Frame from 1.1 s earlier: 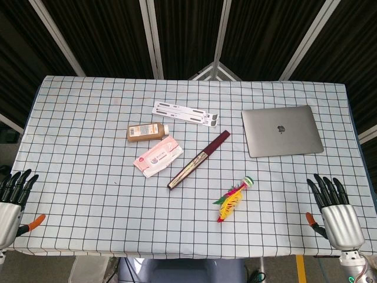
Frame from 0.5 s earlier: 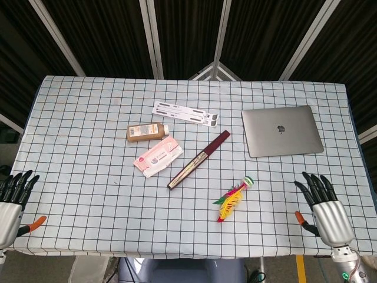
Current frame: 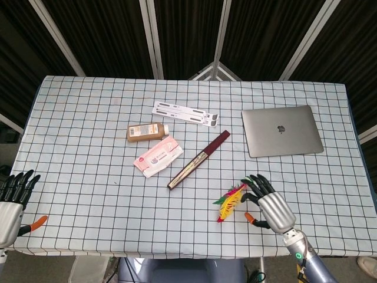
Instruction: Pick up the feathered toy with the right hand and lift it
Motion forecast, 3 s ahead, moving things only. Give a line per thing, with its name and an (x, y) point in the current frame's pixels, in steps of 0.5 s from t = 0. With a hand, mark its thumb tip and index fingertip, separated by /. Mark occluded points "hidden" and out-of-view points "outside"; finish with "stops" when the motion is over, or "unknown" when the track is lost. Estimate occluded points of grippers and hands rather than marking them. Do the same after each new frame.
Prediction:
colorful feathered shuttlecock toy: (234, 198) (234, 198) (234, 198) (234, 198) (234, 197) (238, 192) (244, 184)
right robot hand: (246, 213)/(242, 201) (217, 218)/(214, 208) (216, 221)/(213, 209) (216, 220)/(214, 210) (218, 216)/(217, 211) (226, 202)/(228, 200) (240, 182)/(242, 179)

